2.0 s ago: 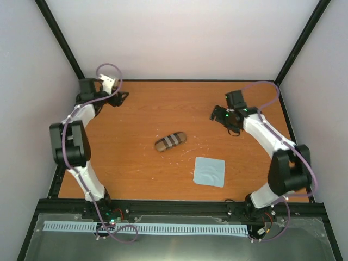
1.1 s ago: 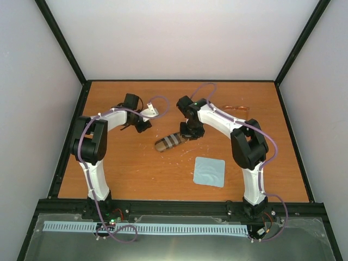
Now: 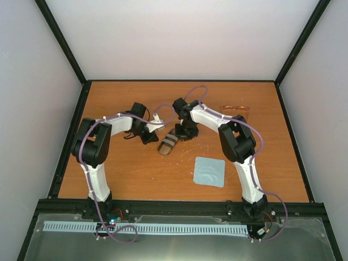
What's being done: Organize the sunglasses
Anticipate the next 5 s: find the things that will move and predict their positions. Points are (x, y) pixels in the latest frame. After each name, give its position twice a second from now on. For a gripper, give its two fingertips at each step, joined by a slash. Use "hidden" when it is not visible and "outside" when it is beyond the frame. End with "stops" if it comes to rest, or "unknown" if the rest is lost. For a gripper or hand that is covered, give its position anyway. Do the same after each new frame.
robot's left gripper: (158, 140)/(158, 140) (162, 146)/(162, 147) (161, 144)/(163, 146) (135, 124)/(140, 126) (133, 122)/(139, 124) (134, 124)/(139, 126) (135, 125)/(140, 127) (135, 126)/(140, 128) stops
robot's right gripper: (182, 140)/(184, 140) (180, 136)/(183, 136) (178, 133)/(191, 131) (165, 137)/(182, 131) (164, 143)/(181, 137) (164, 144)/(180, 139) (164, 144)/(180, 139) (164, 144)/(180, 139) (164, 142)/(181, 137) (163, 144)/(179, 140) (167, 144)/(178, 141)

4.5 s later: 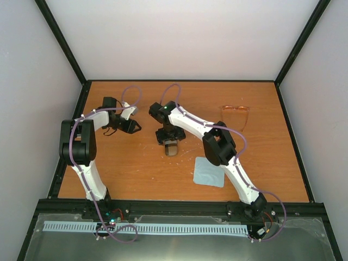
plaid glasses case: (171, 142) (173, 140) (176, 138) (171, 138) (167, 139) (164, 137) (163, 128) (162, 127) (162, 128) stops
robot's left gripper: (136, 127)/(141, 129) (137, 128)/(141, 130) (150, 133)/(154, 135) (156, 126)/(158, 127) (155, 128)/(158, 129) (156, 129)/(158, 130) (155, 133)/(157, 135) (154, 122)/(154, 123) (157, 123)/(157, 123) (157, 124)/(156, 125) (155, 127)/(155, 128)
robot's right gripper: (164, 144)/(179, 140) (167, 144)/(178, 141) (170, 139)/(180, 139) (160, 137)/(168, 139) (159, 138)/(166, 141) (160, 134)/(167, 139) (157, 122)/(164, 125) (159, 128)/(166, 131) stops

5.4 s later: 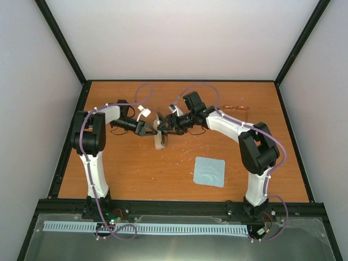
plaid glasses case: (160, 132) (164, 138) (167, 142) (168, 141) (168, 141) (168, 141) (169, 141) (173, 128) (173, 125) stops
robot's left gripper: (154, 132)/(156, 133) (152, 125)/(156, 128) (153, 121)/(155, 123) (161, 125)/(162, 126) (161, 130)/(163, 131) (163, 132)/(163, 132) (162, 134)/(162, 134) (163, 119)/(163, 119) (161, 121)/(161, 121) (160, 123)/(161, 123) (158, 126)/(161, 127)
robot's right gripper: (158, 129)/(164, 132) (162, 135)/(169, 137) (166, 138)/(172, 141) (166, 137)/(173, 140) (167, 137)/(173, 140) (167, 138)/(174, 141) (174, 127)/(184, 131) (191, 136)/(191, 137) (187, 140)/(187, 140) (186, 137)/(187, 137) (188, 132)/(189, 132)

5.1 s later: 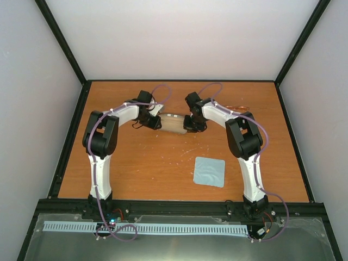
plaid glasses case: (173, 123) (173, 122) (170, 120) (170, 119) (171, 119) (172, 118) (174, 117) (173, 117) stops
robot's left gripper: (158, 127)/(161, 127) (156, 127)/(163, 130) (151, 119)/(158, 123) (160, 124)/(160, 124) (163, 133)/(163, 133) (163, 131)/(163, 131) (161, 125)/(162, 126) (159, 121)/(162, 124) (157, 117)/(163, 121) (156, 106)/(164, 112) (152, 106)/(160, 111)
robot's right gripper: (189, 132)/(189, 132) (191, 132)/(191, 133) (202, 137)/(203, 137) (207, 152)/(207, 152) (206, 156)/(206, 157) (205, 158)/(205, 158) (203, 158)/(203, 158) (203, 158)/(204, 158) (204, 154)/(204, 154) (203, 161)/(203, 161) (197, 166)/(197, 166)

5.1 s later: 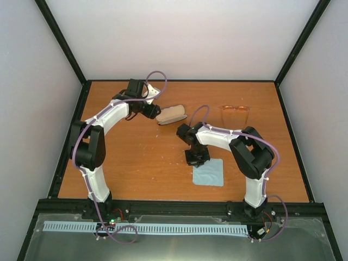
light blue cleaning cloth: (208, 172) (189, 162) (185, 159) stops
robot's left gripper: (151, 107)/(160, 112) (150, 113)/(158, 117) (153, 127)/(159, 131) (155, 129)/(161, 133) (155, 129)/(160, 133) (155, 128)/(160, 132) (155, 128)/(160, 132) (163, 137)/(167, 140) (171, 141)/(175, 145) (174, 145)/(177, 148) (177, 146)/(178, 147)
robot's right gripper: (196, 166)/(197, 166) (178, 156)/(178, 156) (170, 143)/(174, 143) (197, 149)/(203, 147) (196, 148)/(201, 147) (196, 149)/(201, 149) stops

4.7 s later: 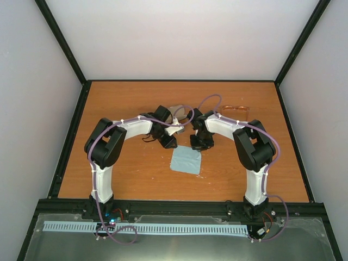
light blue cleaning cloth: (186, 160) (186, 160) (185, 159) (186, 156) (188, 153) (188, 152) (189, 152) (189, 154) (189, 156) stops
robot's left gripper: (175, 145)/(177, 147) (177, 146)/(177, 146) (177, 146)/(177, 146) (177, 142)/(177, 142) (178, 141)/(178, 141) (179, 138)/(179, 138) (178, 142)/(178, 142) (177, 146)/(177, 146) (179, 151)/(179, 151) (179, 154)/(179, 154) (177, 159)/(177, 159)
robot's right gripper: (199, 151)/(199, 151) (199, 151)/(199, 151) (198, 151)/(198, 150) (198, 147)/(199, 147) (200, 142)/(200, 142) (199, 141)/(199, 141) (198, 143)/(198, 143) (199, 148)/(199, 148) (199, 150)/(199, 150) (200, 154)/(200, 154) (198, 158)/(201, 158)

